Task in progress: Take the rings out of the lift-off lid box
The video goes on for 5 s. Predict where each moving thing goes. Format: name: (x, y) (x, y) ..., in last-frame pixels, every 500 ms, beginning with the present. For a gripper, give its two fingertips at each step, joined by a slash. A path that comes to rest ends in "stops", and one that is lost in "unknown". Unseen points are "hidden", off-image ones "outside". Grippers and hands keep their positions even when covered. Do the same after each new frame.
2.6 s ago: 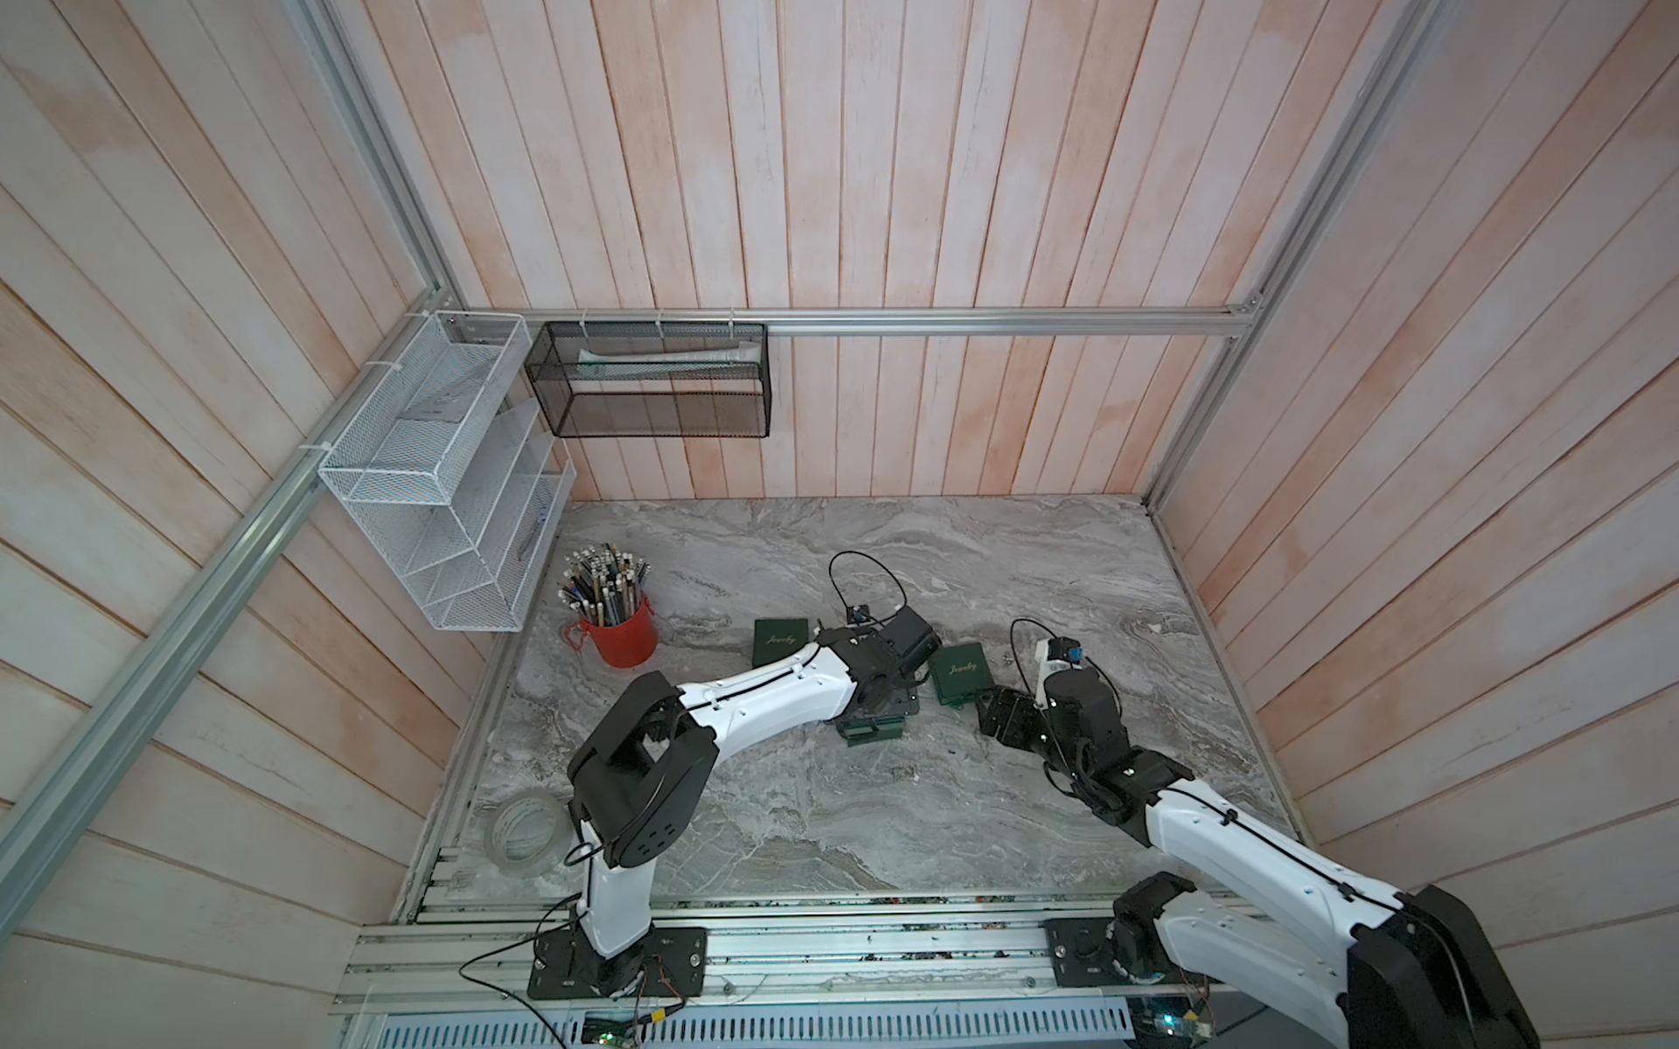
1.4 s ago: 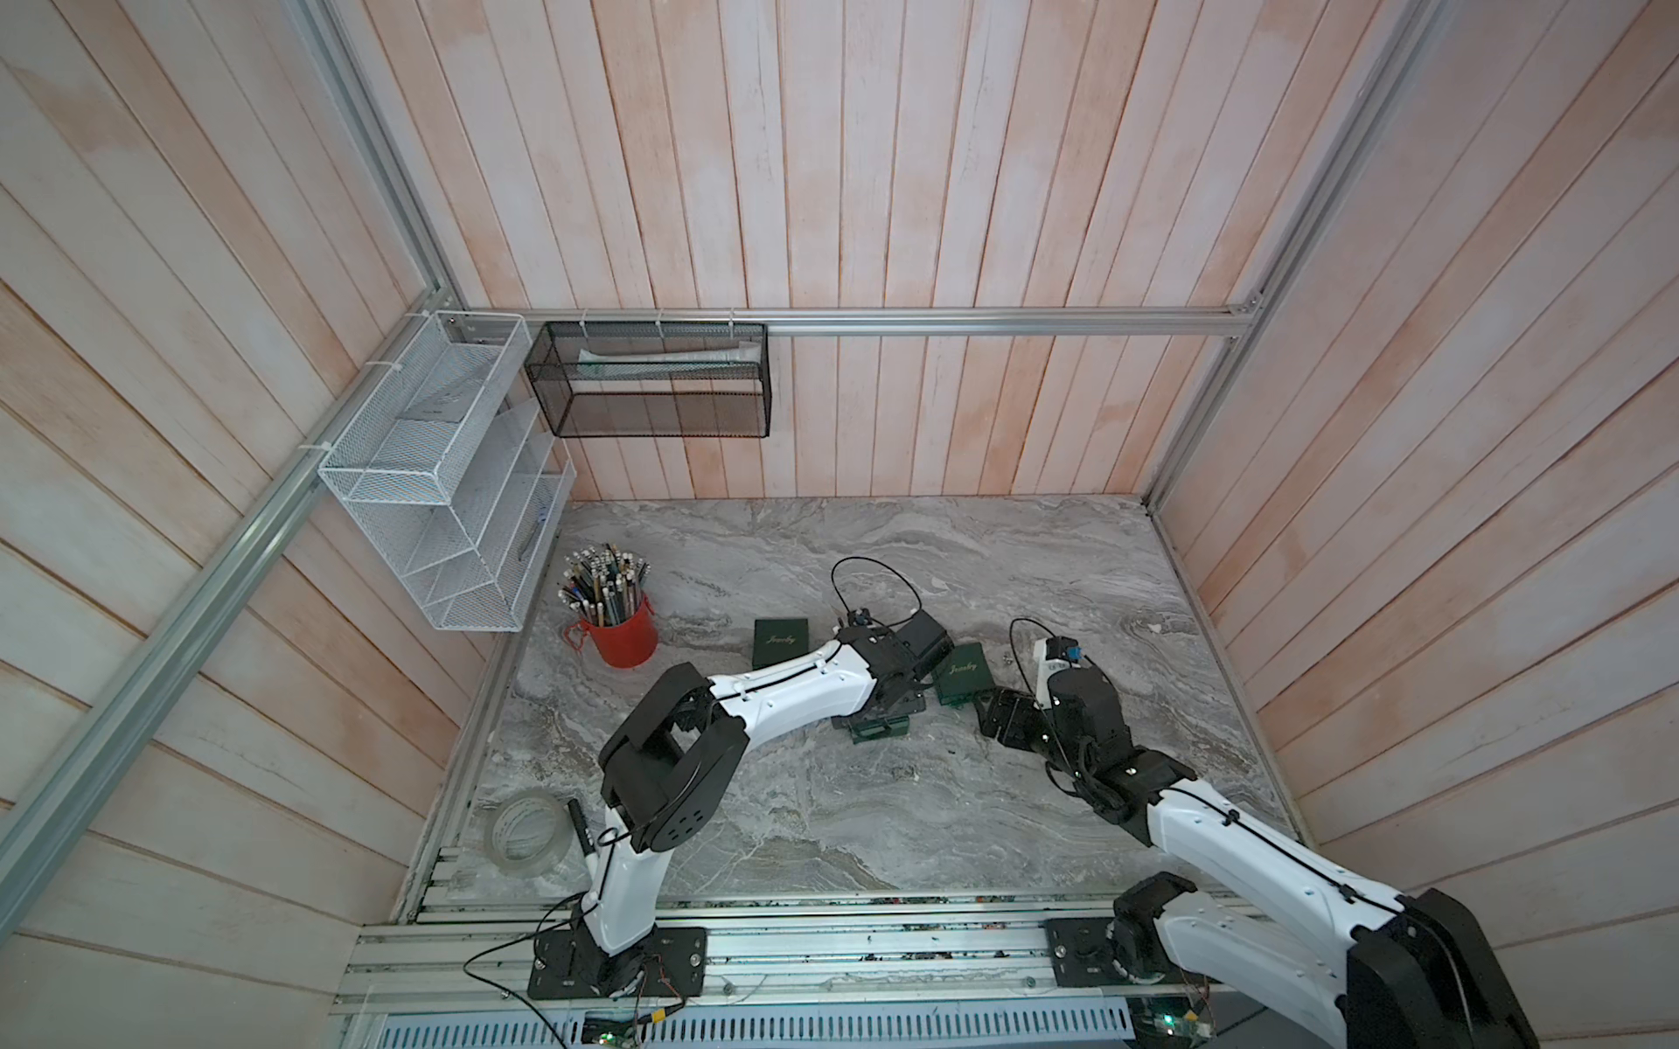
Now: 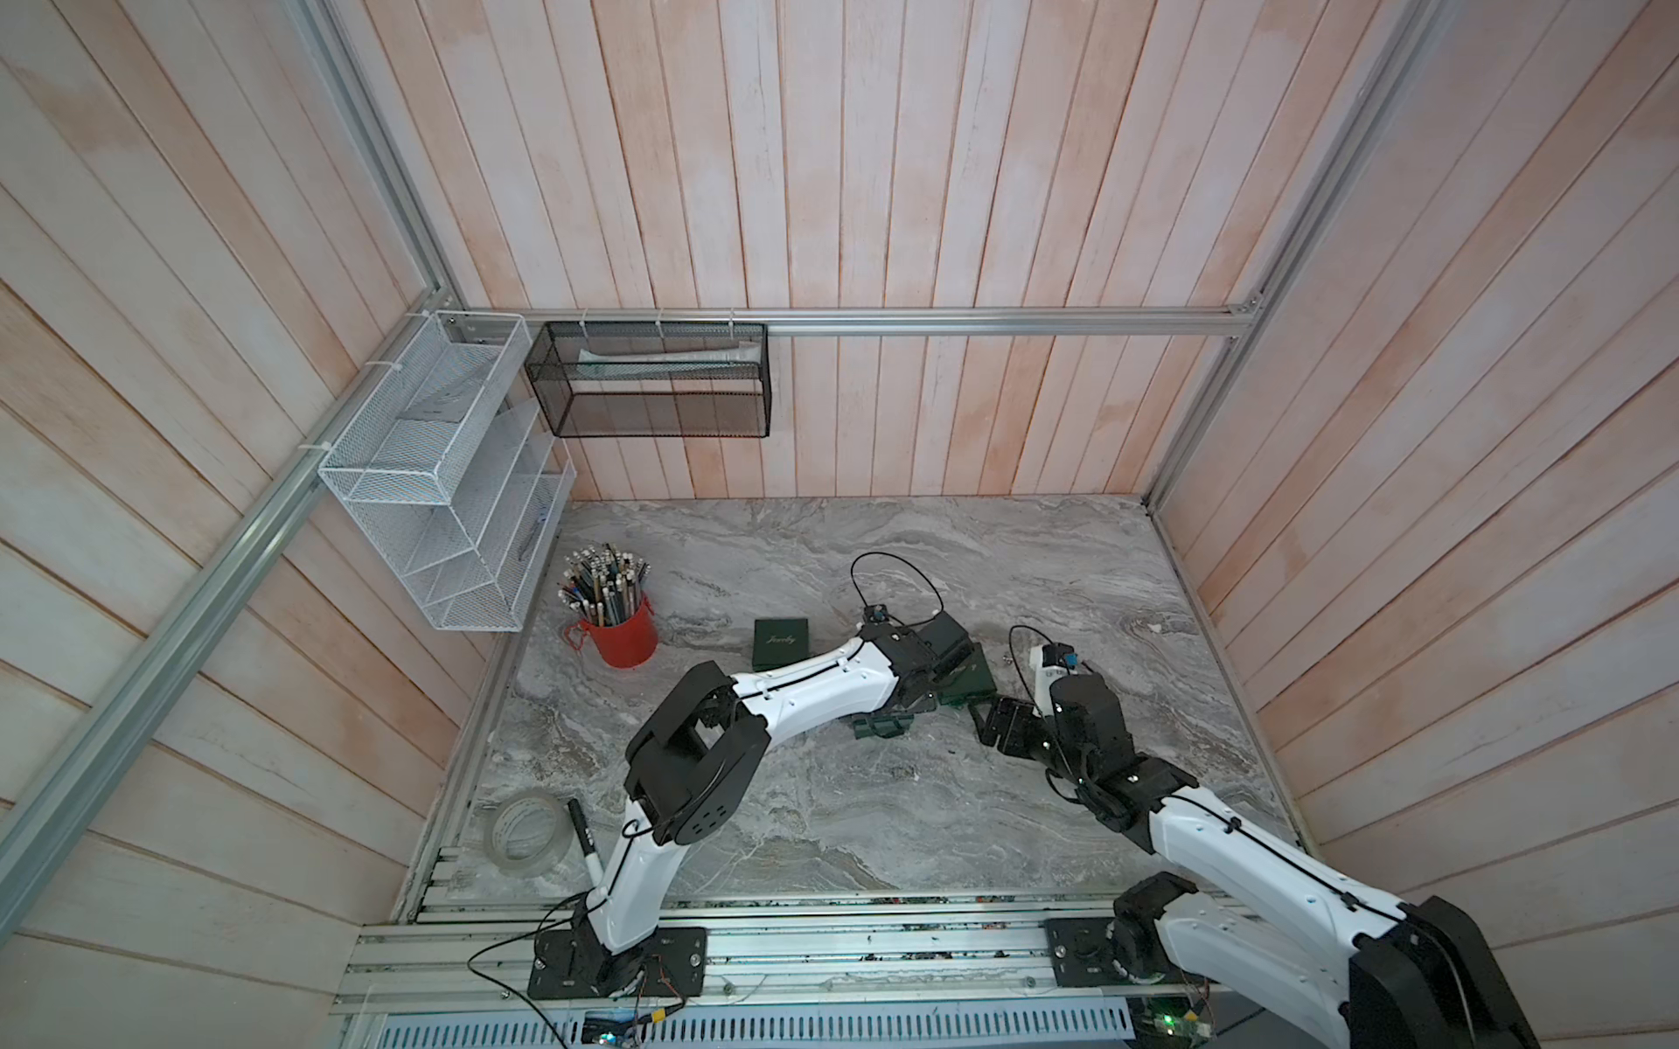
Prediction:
robot's left gripper: (850, 698)/(906, 692) (844, 705)/(900, 696) (839, 709)/(894, 697) (832, 701)/(895, 691) (793, 701)/(842, 682) (817, 693)/(854, 674) (829, 706)/(860, 688) stops
robot's right gripper: (972, 702)/(1015, 712) (972, 703)/(1014, 712) (972, 705)/(1014, 714) (945, 699)/(985, 707) (906, 682)/(942, 689) (888, 681)/(921, 689) (884, 681)/(910, 688) (875, 690)/(901, 697) (872, 693)/(894, 698) (872, 688)/(892, 692) (881, 700)/(903, 704)

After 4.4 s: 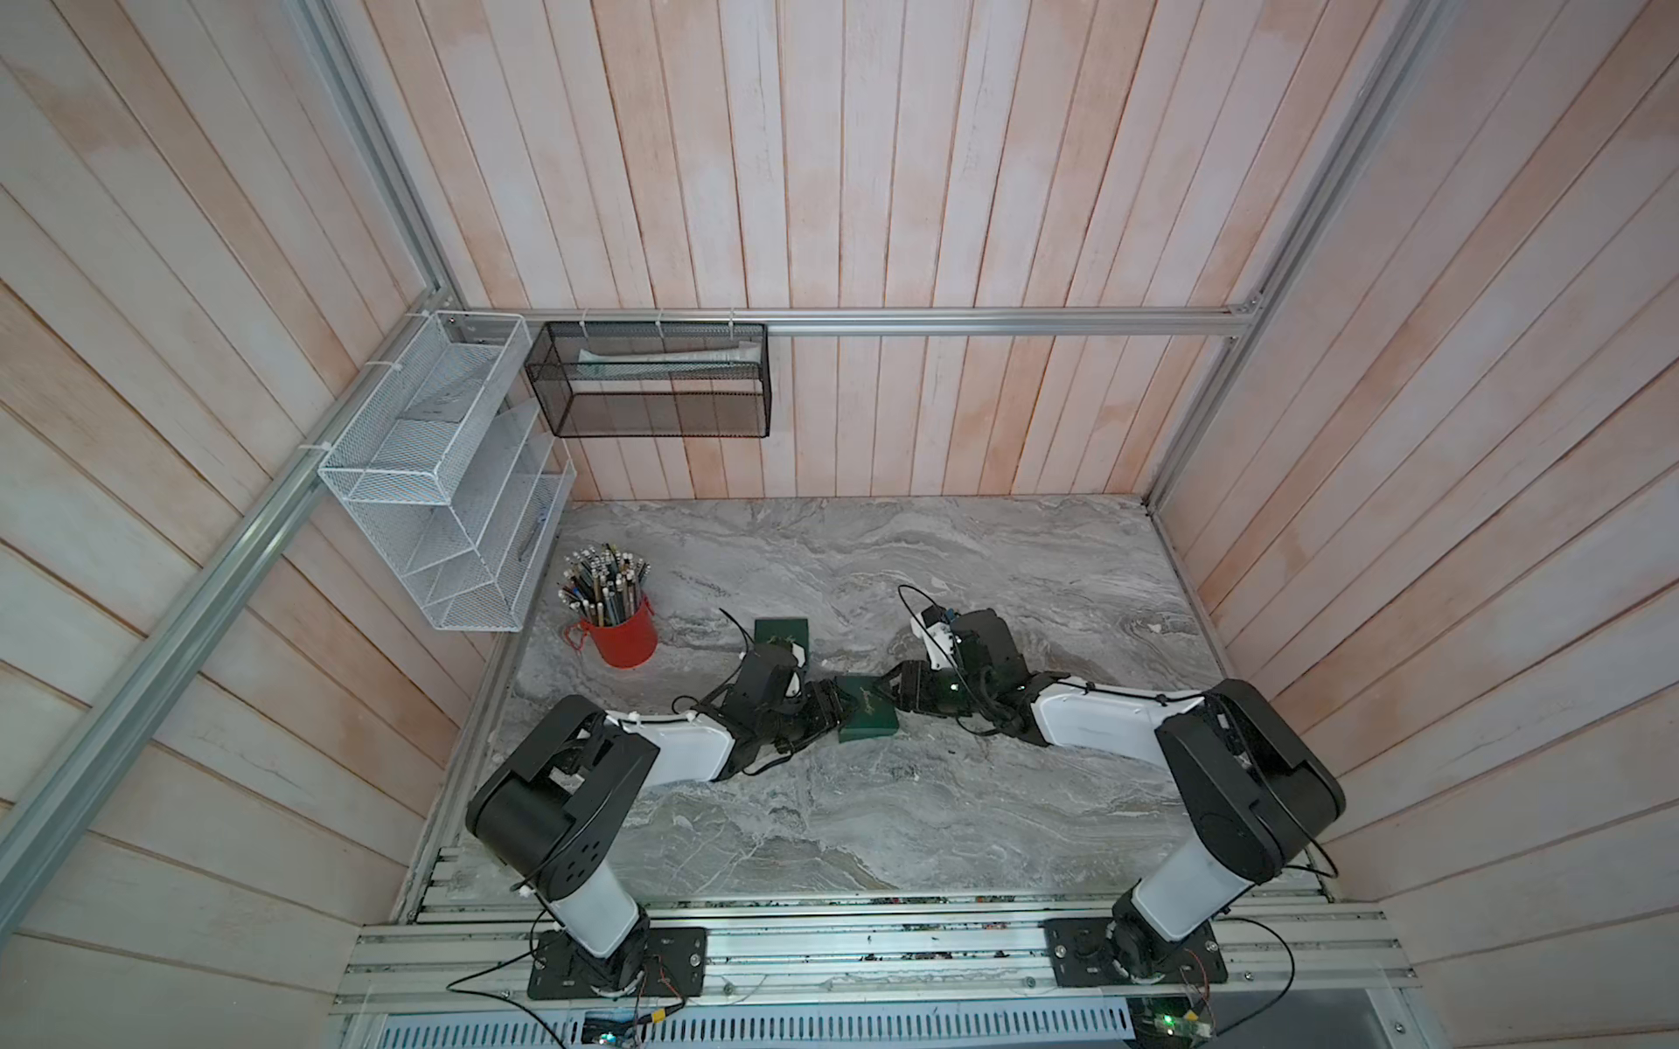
robot's left gripper: (830, 721)/(857, 704) (835, 713)/(859, 699) (841, 710)/(862, 698) (847, 702)/(866, 691) (855, 692)/(869, 683) (861, 684)/(875, 676) (860, 690)/(876, 679) (844, 701)/(880, 684) (791, 675)/(835, 656) (743, 647)/(798, 629) (734, 642)/(791, 629)
robot's right gripper: (872, 688)/(892, 692) (883, 699)/(904, 704) (875, 700)/(895, 703) (878, 697)/(899, 700) (882, 690)/(903, 693) (886, 682)/(908, 686) (886, 682)/(908, 686) (891, 684)/(914, 688) (928, 680)/(952, 686) (917, 649)/(954, 656) (914, 653)/(951, 658)

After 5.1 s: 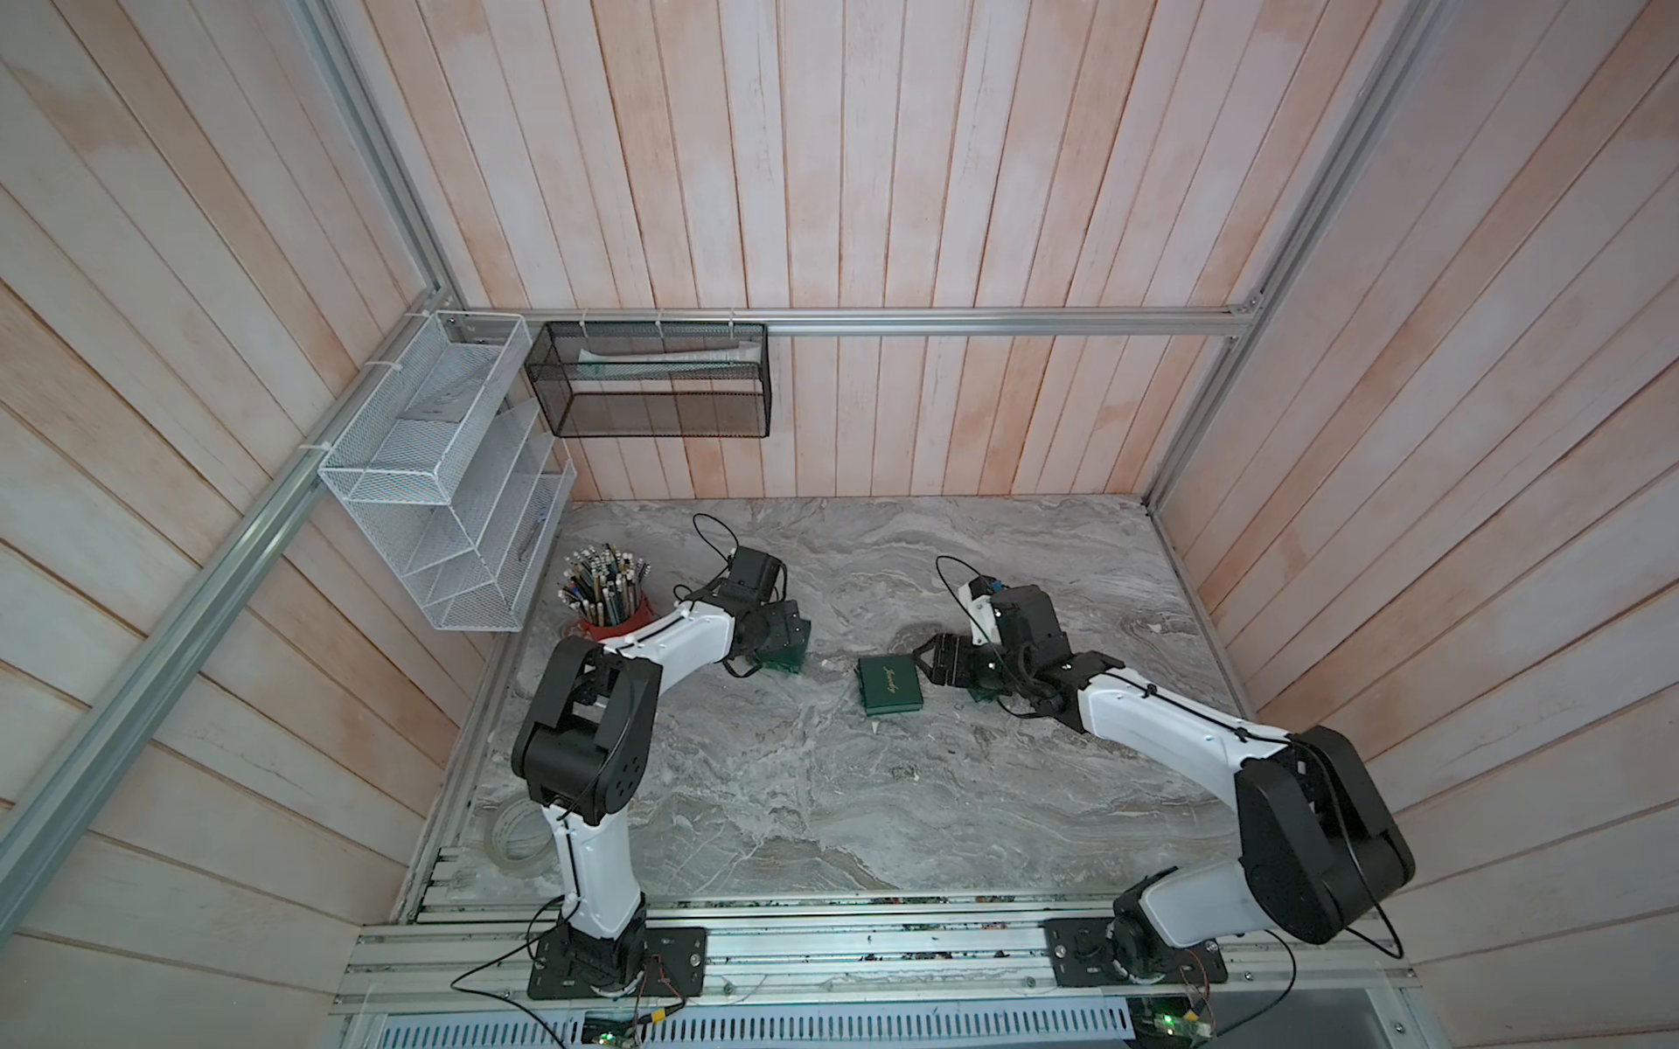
green lift-off box lid: (782, 645) (779, 645) (777, 645) (785, 643) (793, 657) (797, 689) (800, 698) (798, 700) (793, 708) stops
robot's left gripper: (735, 641)/(792, 628) (748, 636)/(806, 631) (749, 640)/(804, 637) (762, 636)/(809, 632) (774, 646)/(819, 638) (781, 696)/(820, 682) (795, 699)/(829, 681) (788, 703)/(821, 683) (782, 718)/(816, 695) stops
robot's right gripper: (914, 655)/(951, 660) (914, 661)/(950, 665) (913, 662)/(949, 667) (911, 665)/(947, 671) (890, 670)/(924, 675) (853, 673)/(885, 675) (836, 678)/(866, 678) (826, 683)/(856, 683) (820, 697)/(851, 694) (817, 703)/(847, 700) (822, 712)/(852, 708)

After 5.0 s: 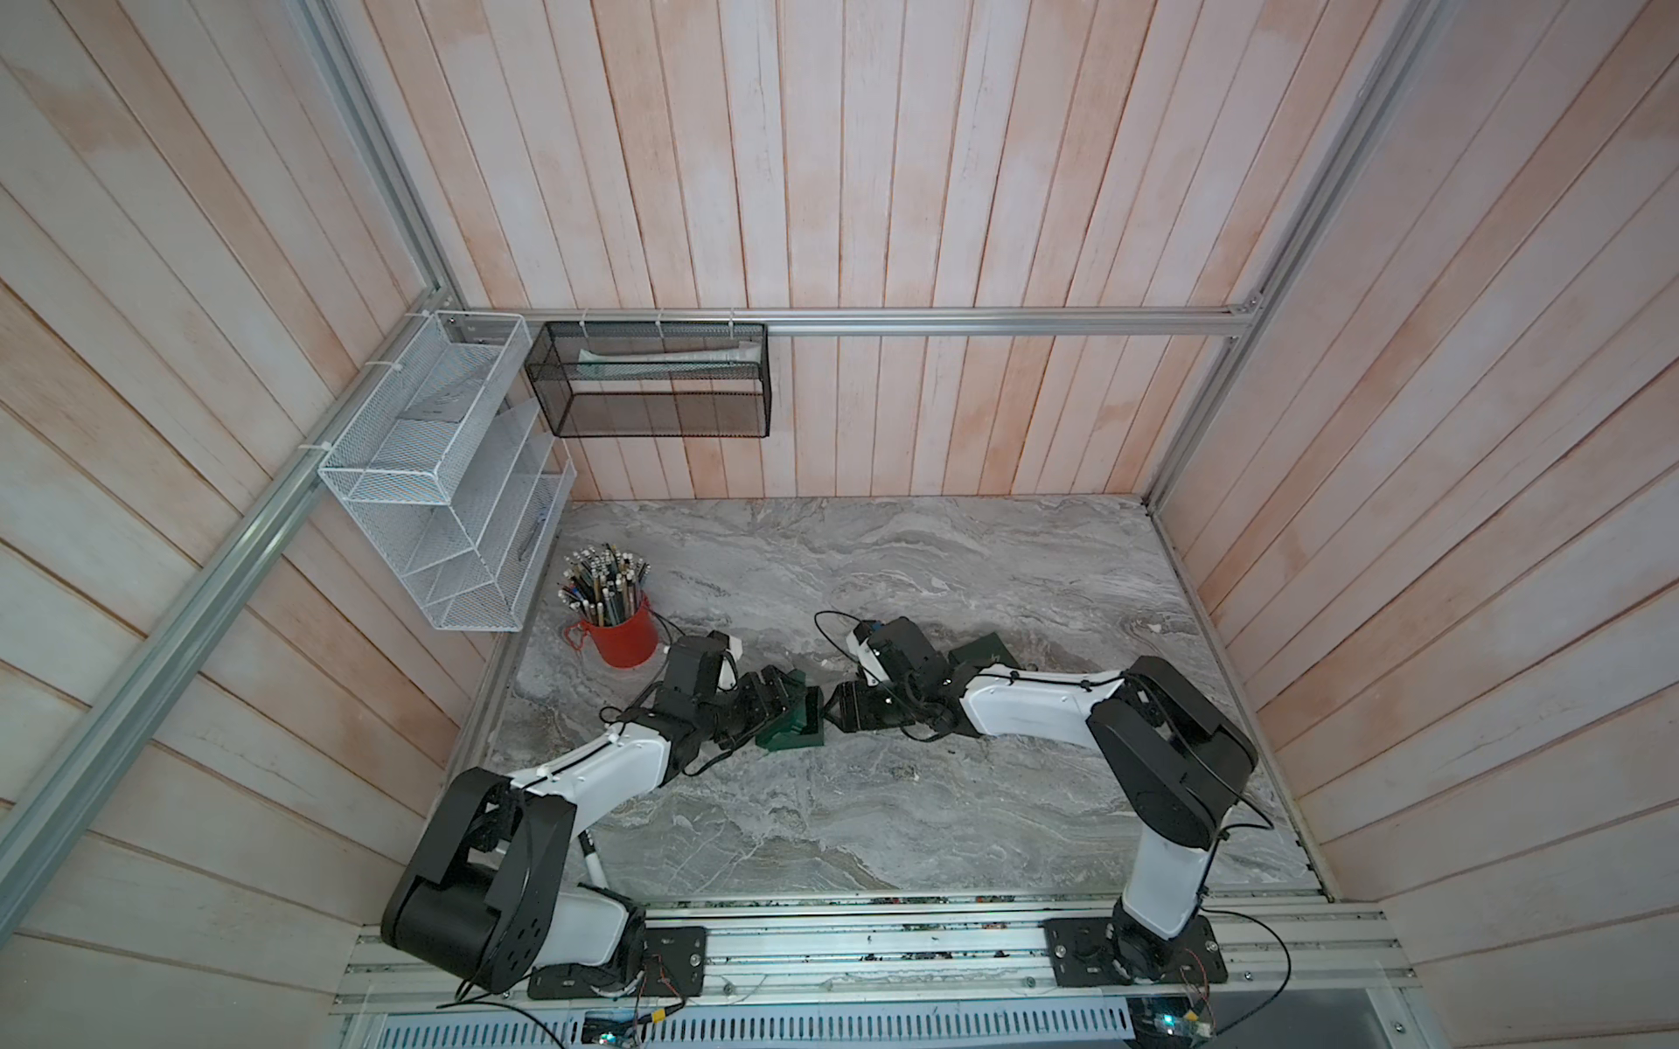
green lift-off box lid: (784, 711) (762, 714) (736, 730) stops
box base with black insert: (795, 719) (802, 721) (800, 722) (800, 724) (800, 724) (800, 724) (800, 724) (800, 723) (812, 719) (824, 709) (829, 709)
robot's left gripper: (772, 716)/(806, 690) (745, 718)/(788, 695) (699, 732)/(751, 707) (692, 715)/(747, 690) (683, 707)/(739, 681) (675, 731)/(732, 703) (674, 737)/(730, 708) (676, 741)/(731, 712) (701, 727)/(750, 699) (726, 720)/(773, 696) (730, 710)/(776, 688)
robot's right gripper: (823, 714)/(854, 711) (847, 722)/(879, 720) (849, 707)/(878, 704) (822, 691)/(850, 685) (813, 696)/(832, 690) (794, 714)/(804, 710) (786, 729)/(797, 723) (790, 725)/(792, 724) (811, 708)/(811, 708) (859, 695)/(860, 695) (868, 701)/(869, 701)

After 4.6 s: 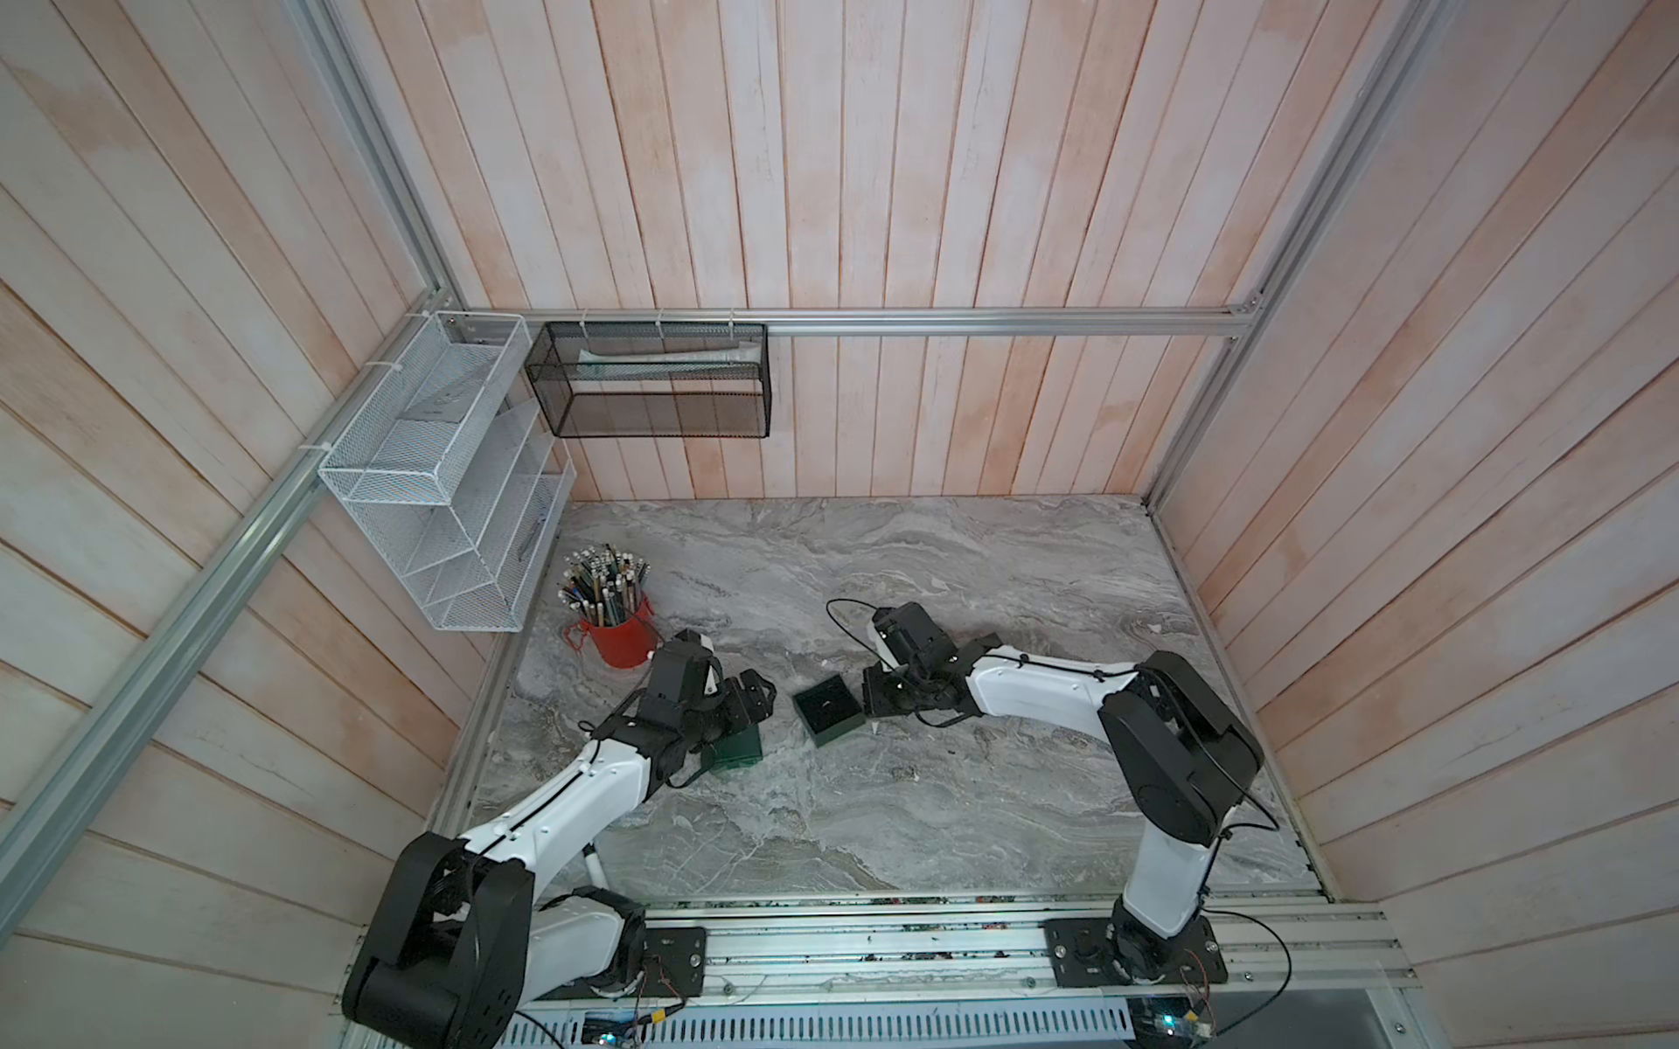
robot's left gripper: (728, 714)/(774, 690) (731, 709)/(777, 686) (740, 689)/(788, 671) (787, 671)/(821, 670) (822, 685)/(847, 693) (814, 696)/(836, 703) (819, 699)/(835, 705) (822, 698)/(835, 703) (821, 711)/(837, 711) (820, 719)/(835, 715) (827, 701)/(840, 700)
robot's right gripper: (865, 698)/(866, 698) (870, 702)/(871, 702) (874, 706)/(893, 704) (878, 710)/(894, 709) (890, 712)/(906, 712) stops

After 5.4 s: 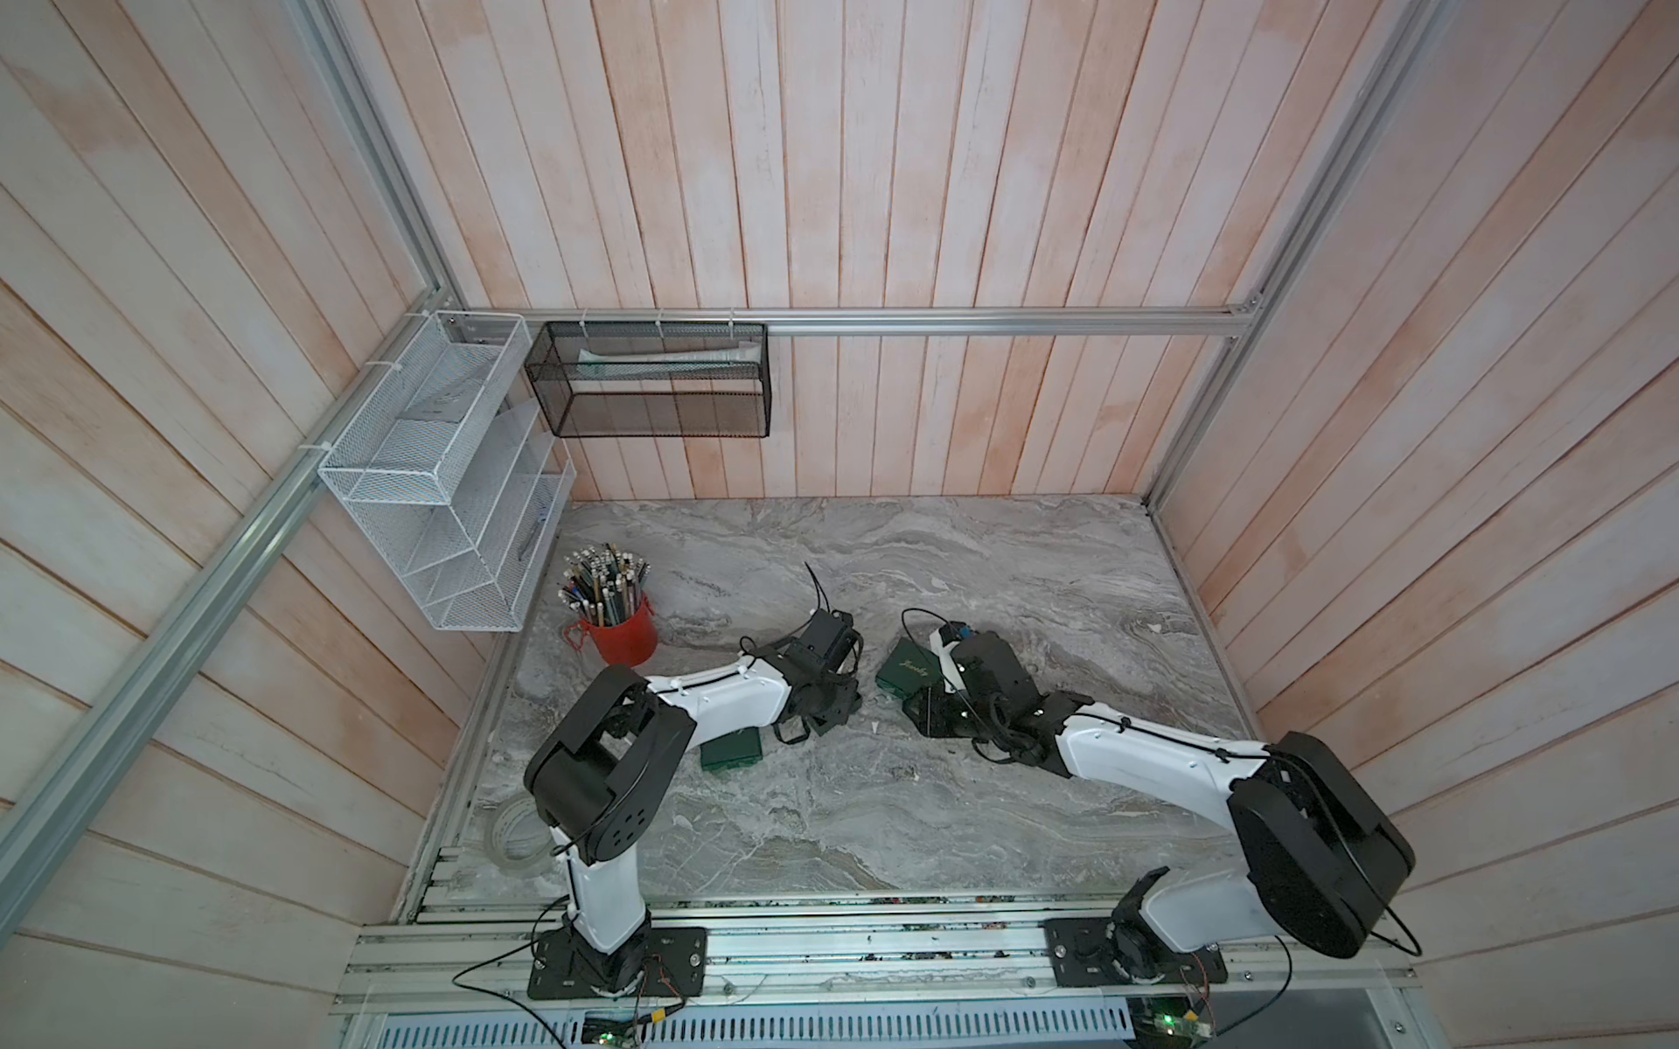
robot's right gripper: (904, 706)/(920, 706) (903, 705)/(919, 705) (907, 704)/(922, 705) (912, 707)/(928, 708) (911, 709)/(927, 709) (909, 711)/(925, 711) (905, 708)/(920, 708) (869, 691)/(894, 691) (852, 696)/(878, 696) stops

